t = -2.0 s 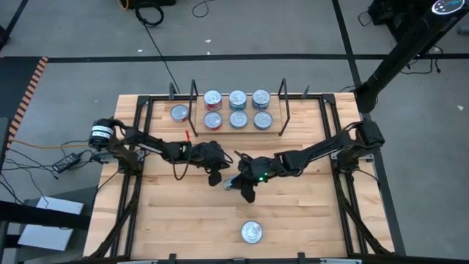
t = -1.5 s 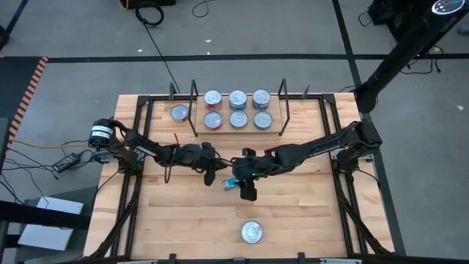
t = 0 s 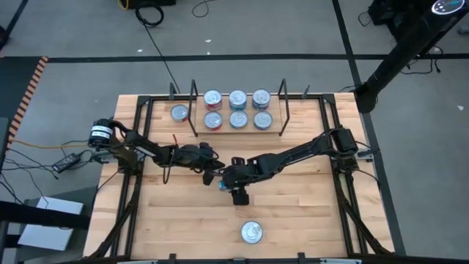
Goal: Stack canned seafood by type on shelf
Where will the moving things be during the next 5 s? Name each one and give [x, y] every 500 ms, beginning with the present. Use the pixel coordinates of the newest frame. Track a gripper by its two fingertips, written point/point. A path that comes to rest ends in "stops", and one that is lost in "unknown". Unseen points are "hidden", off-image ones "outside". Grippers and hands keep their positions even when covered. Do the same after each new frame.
teal seafood can: [228, 185] [231, 171] [233, 158] [236, 140] [238, 117] stops
robot's right gripper: [229, 192]/[229, 179] [227, 191]/[226, 179] [227, 187]/[227, 180] [237, 143]/[237, 136] [238, 117]/[238, 109] [238, 119]/[238, 112] [240, 121]/[240, 114] [239, 123]/[239, 115] stops

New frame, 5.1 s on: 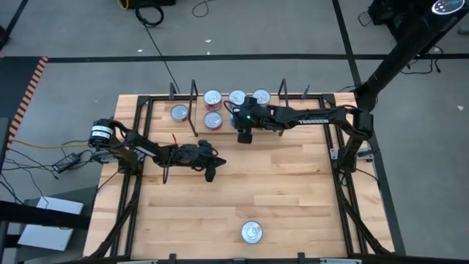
blue seafood can: [251, 232] [251, 232] [251, 232] [251, 232] [251, 232] [251, 232] [251, 232] [252, 232] [252, 231] [251, 218] [249, 201]
robot's left gripper: [226, 162]/[226, 162] [226, 161]/[226, 161] [226, 168]/[226, 168] [224, 177]/[224, 177] [226, 172]/[226, 172] stops
robot's right gripper: [234, 123]/[236, 114] [224, 141]/[224, 140] [232, 193]/[232, 193] [255, 230]/[256, 229] [257, 225]/[259, 222] [255, 222]/[257, 218] [252, 222]/[255, 218] [253, 222]/[256, 217] [253, 225]/[255, 220] [254, 212]/[254, 212] [260, 192]/[261, 192]

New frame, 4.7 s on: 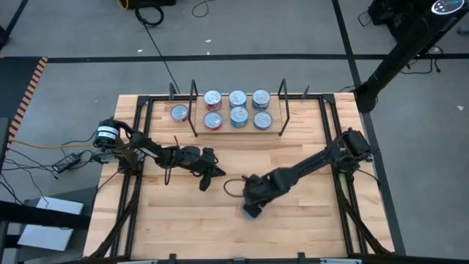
blue seafood can: [251, 209] [248, 195] [251, 192] [250, 192] [250, 192] [249, 191] [247, 191] [245, 191] [237, 196] stops
robot's left gripper: [226, 174]/[226, 175] [227, 172]/[227, 172] [229, 167]/[229, 167] [238, 168]/[238, 168] [241, 172]/[241, 172] [244, 172]/[244, 172] [249, 174]/[249, 174] [249, 181]/[248, 182] [247, 183]/[247, 184] [245, 185]/[245, 185] [234, 185]/[234, 185]
robot's right gripper: [258, 201]/[258, 201] [256, 190]/[257, 189] [259, 190]/[262, 184] [262, 203]/[262, 202] [257, 210]/[257, 210] [255, 205]/[255, 204] [257, 205]/[257, 204] [255, 200]/[255, 200] [247, 197]/[247, 197] [244, 200]/[244, 199] [241, 195]/[241, 194]

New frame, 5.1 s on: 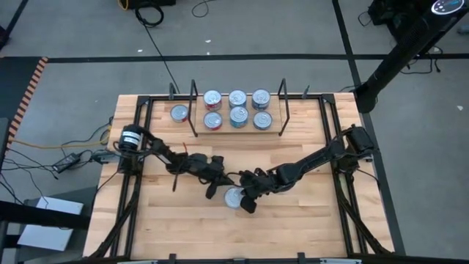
blue seafood can: [234, 198] [241, 193] [244, 191] [244, 191] [243, 191] [244, 192] [241, 191] [239, 190] [237, 188] stops
robot's left gripper: [234, 184]/[234, 184] [235, 185]/[235, 185] [239, 187]/[239, 187] [248, 176]/[248, 176] [237, 180]/[237, 180] [238, 179]/[238, 179] [241, 178]/[241, 178] [240, 178]/[240, 178] [239, 180]/[239, 180] [238, 185]/[238, 185] [239, 177]/[239, 177]
robot's right gripper: [241, 194]/[242, 193] [246, 186]/[247, 185] [250, 183]/[250, 182] [255, 193]/[255, 193] [248, 203]/[248, 202] [248, 203]/[248, 202] [248, 201]/[248, 201] [245, 198]/[245, 198] [237, 193]/[237, 193] [235, 184]/[235, 184] [234, 184]/[235, 183]

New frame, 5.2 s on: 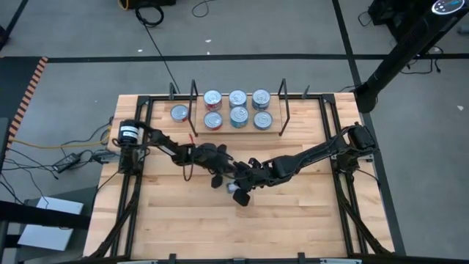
blue seafood can: [235, 187] [230, 188] [225, 188] [225, 188] [228, 188] [230, 188] [228, 188] [226, 188] [226, 185] [227, 174] [231, 166]
robot's left gripper: [237, 171]/[237, 171] [220, 173]/[220, 173] stops
robot's right gripper: [234, 184]/[234, 183] [234, 189]/[235, 185] [232, 192]/[234, 178] [229, 193]/[231, 178] [229, 194]/[231, 179] [232, 193]/[233, 179] [234, 195]/[234, 185] [230, 192]/[232, 182] [229, 190]/[230, 183] [231, 176]/[231, 171] [237, 156]/[237, 153]

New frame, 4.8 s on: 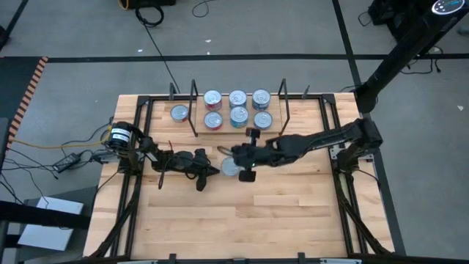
blue seafood can: [231, 166] [231, 166] [231, 167] [231, 171] [232, 173] [232, 175] [236, 183] [238, 190] [238, 188] [234, 184] [234, 181]
robot's left gripper: [220, 172]/[220, 172] [220, 159]/[220, 159] [229, 158]/[229, 158] [229, 164]/[229, 164] [231, 166]/[231, 166] [237, 166]/[237, 166] [236, 172]/[236, 172] [236, 174]/[236, 174] stops
robot's right gripper: [236, 154]/[236, 152] [236, 171]/[237, 168] [235, 182]/[235, 182] [232, 175]/[232, 175] [236, 185]/[236, 184] [237, 184]/[237, 184] [233, 176]/[233, 175] [240, 198]/[240, 197] [239, 199]/[239, 199] [236, 193]/[236, 192] [235, 183]/[235, 183]

